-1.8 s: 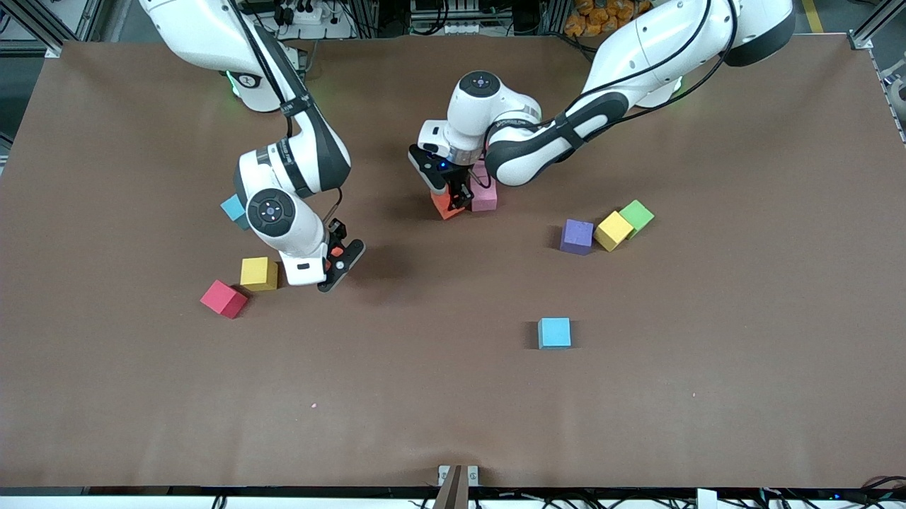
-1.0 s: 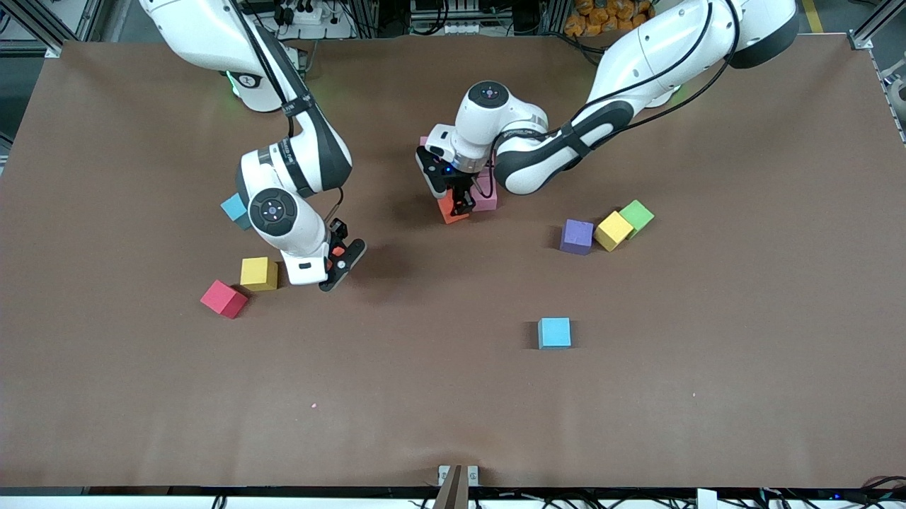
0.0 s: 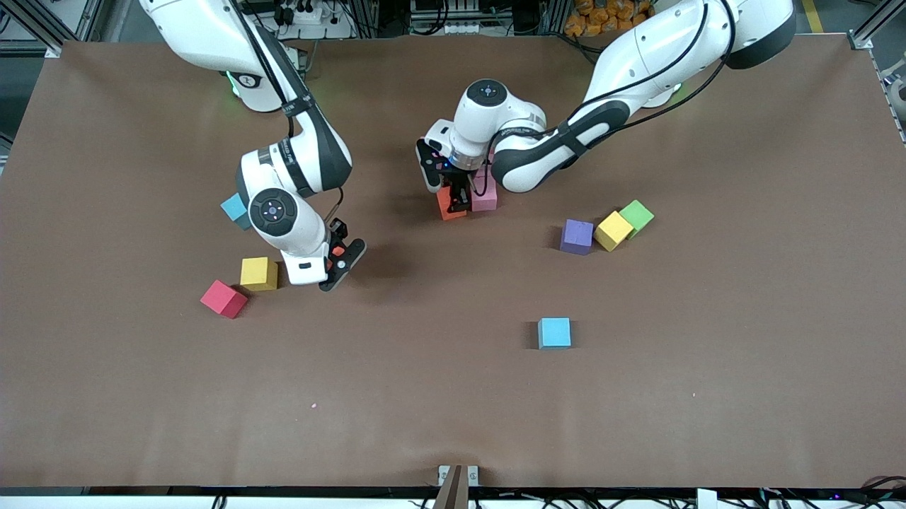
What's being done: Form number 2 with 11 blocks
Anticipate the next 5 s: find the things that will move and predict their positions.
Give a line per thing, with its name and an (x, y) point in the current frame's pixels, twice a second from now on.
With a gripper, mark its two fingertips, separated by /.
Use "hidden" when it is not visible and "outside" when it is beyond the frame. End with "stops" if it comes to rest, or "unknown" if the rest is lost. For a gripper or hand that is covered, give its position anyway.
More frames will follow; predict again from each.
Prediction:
robot's left gripper: (445, 192)/(451, 210) (446, 193)/(451, 211) (447, 193)/(451, 211) (448, 191)/(452, 209) (450, 186)/(453, 204) (450, 186)/(453, 204) (451, 186)/(454, 204) (453, 186)/(456, 204) (455, 175)/(461, 205) (453, 174)/(460, 204) (449, 169)/(457, 201)

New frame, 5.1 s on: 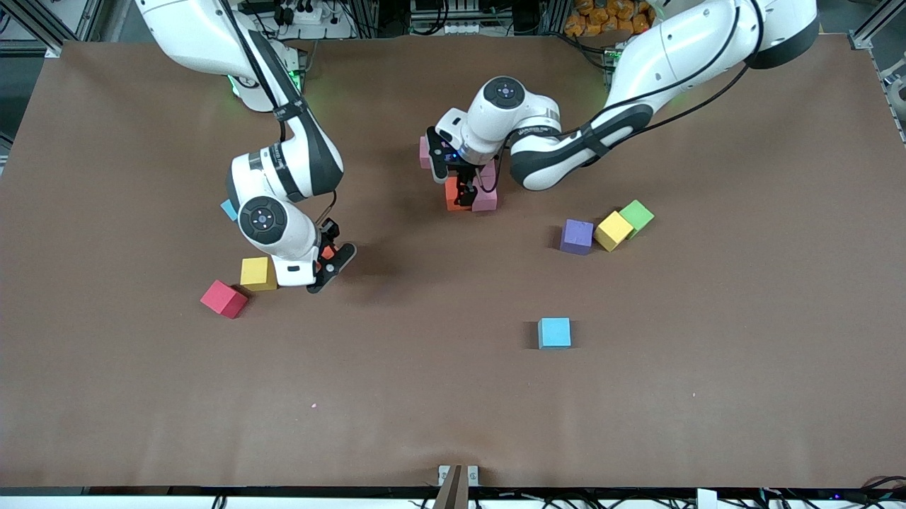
orange block: (323, 255) (325, 253) (357, 242) (384, 228) (418, 196) (429, 189) stops
robot's left gripper: (450, 170)/(457, 202) (457, 180)/(468, 213) (491, 210)/(513, 242) (552, 271)/(588, 297) (589, 317)/(633, 326) (549, 331)/(591, 327) (545, 345)/(585, 340) (539, 342)/(577, 337) (543, 340)/(570, 337) (539, 338)/(562, 335) (546, 332)/(570, 329)
robot's right gripper: (313, 261)/(330, 244) (314, 261)/(330, 244) (340, 251)/(354, 232) (380, 237)/(388, 216) (422, 200)/(422, 179) (433, 196)/(432, 176) (434, 201)/(432, 181) stops

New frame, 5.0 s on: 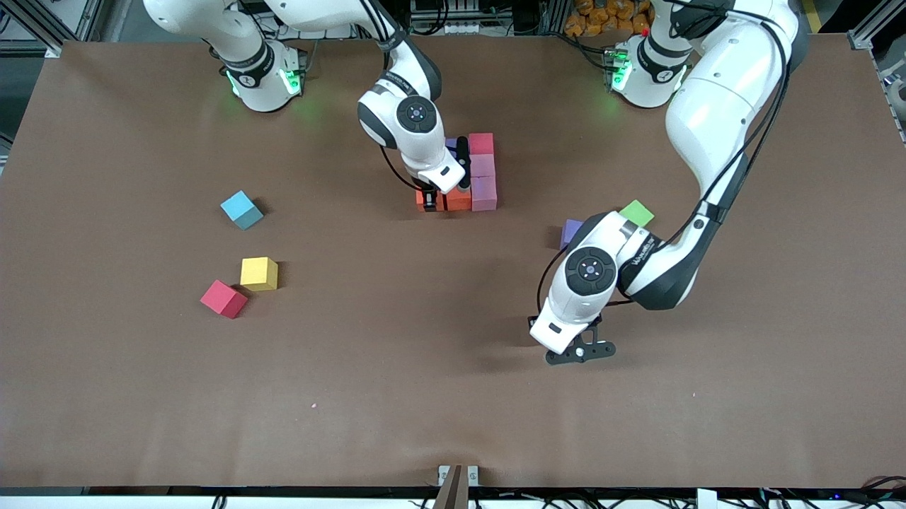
yellow block: (259, 274) (259, 274) (259, 274) (259, 274) (259, 274) (259, 274) (259, 274) (259, 274) (259, 274) (256, 276) (281, 285)
robot's left gripper: (546, 333)/(570, 330) (552, 320)/(577, 316) (533, 305)/(558, 301) (483, 279)/(508, 277) (436, 256)/(458, 257) (425, 243)/(447, 243) (424, 234)/(445, 233) (420, 227)/(441, 226) (416, 230)/(449, 228) (438, 251)/(477, 245) (527, 277)/(571, 275)
robot's right gripper: (431, 206)/(430, 185) (429, 210)/(428, 178) (414, 208)/(417, 173) (313, 272)/(333, 237) (212, 290)/(246, 265) (197, 280)/(237, 271) (220, 276)/(260, 273) (229, 275)/(266, 275) (238, 273)/(274, 272) (236, 275)/(267, 272) (260, 285)/(283, 281)

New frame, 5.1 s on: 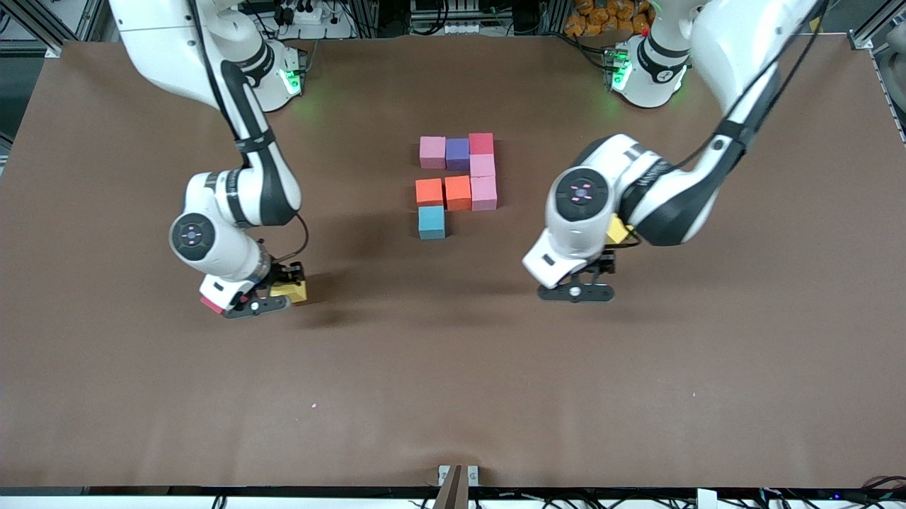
yellow block: (289, 287) (361, 282) (409, 272) (419, 263) (429, 255) (438, 247) (435, 245) stops
yellow block: (613, 230) (613, 230) hidden hidden (613, 230) (613, 230) (617, 233) hidden hidden hidden (516, 244)
robot's left gripper: (550, 272)/(594, 273) (609, 246)/(651, 256) (601, 224)/(638, 238) (598, 219)/(634, 235) (596, 219)/(629, 236) (598, 218)/(630, 236) (606, 224)/(626, 235) (605, 238)/(626, 247) (586, 255)/(609, 264) (528, 250)/(552, 252) (504, 239)/(526, 241)
robot's right gripper: (275, 286)/(298, 282) (356, 281)/(380, 278) (398, 275)/(418, 272) (408, 258)/(428, 256) (417, 254)/(438, 252) (425, 246)/(445, 244) (422, 241)/(442, 239) (413, 243)/(444, 240) (394, 259)/(433, 257) (321, 291)/(361, 284) (245, 305)/(282, 284)

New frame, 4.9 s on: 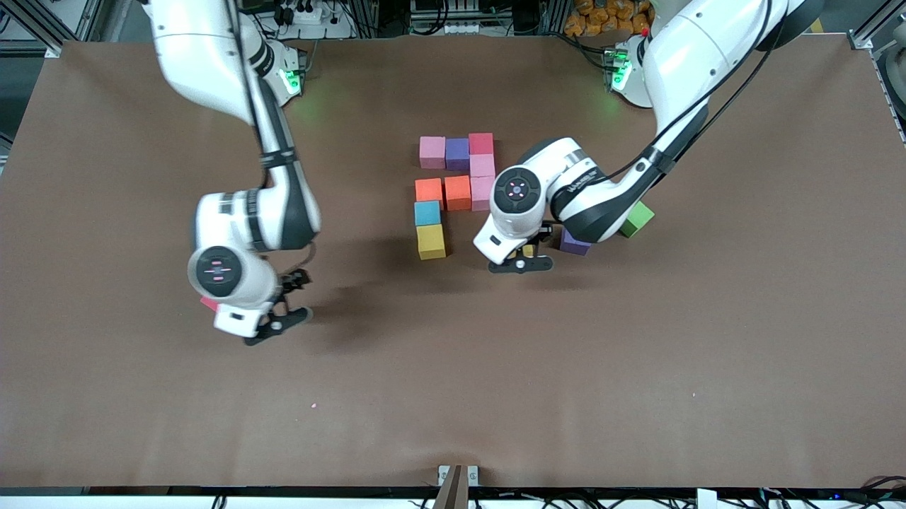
yellow block: (525, 246) (492, 240) (480, 236) (471, 234) (467, 236) (463, 239) (460, 242) stops
robot's left gripper: (506, 242)/(529, 241) (486, 224)/(503, 235) (482, 223)/(492, 240) (472, 222)/(478, 240) (468, 227)/(473, 246) (464, 229)/(469, 248) (461, 231)/(466, 249) (459, 232)/(464, 250) (453, 227)/(460, 255) (452, 230)/(461, 262) (454, 221)/(466, 255)
robot's right gripper: (264, 304)/(302, 286) (203, 315)/(234, 286) (196, 320)/(222, 288) (208, 320)/(231, 288) (207, 319)/(230, 287) (217, 321)/(237, 289) (219, 321)/(239, 289) (218, 319)/(238, 287) stops

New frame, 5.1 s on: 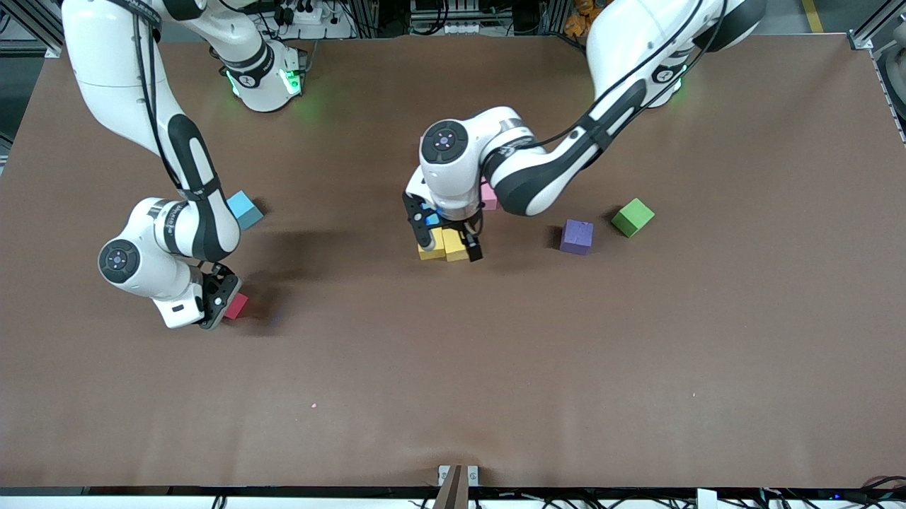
red block: (225, 300) (273, 310) hidden hidden (495, 230) (490, 239) (487, 243) stops
robot's left gripper: (459, 219)/(472, 254) (522, 242)/(549, 276) (651, 268)/(702, 296) (746, 276)/(810, 295) (776, 278)/(846, 281) (801, 281)/(868, 275) (803, 285)/(864, 269) stops
robot's right gripper: (218, 312)/(232, 289) (259, 322)/(268, 300) (362, 296)/(368, 273) (449, 256)/(453, 234) (484, 238)/(487, 217) (486, 247)/(490, 226) (483, 251)/(486, 231) (482, 253)/(485, 233) stops

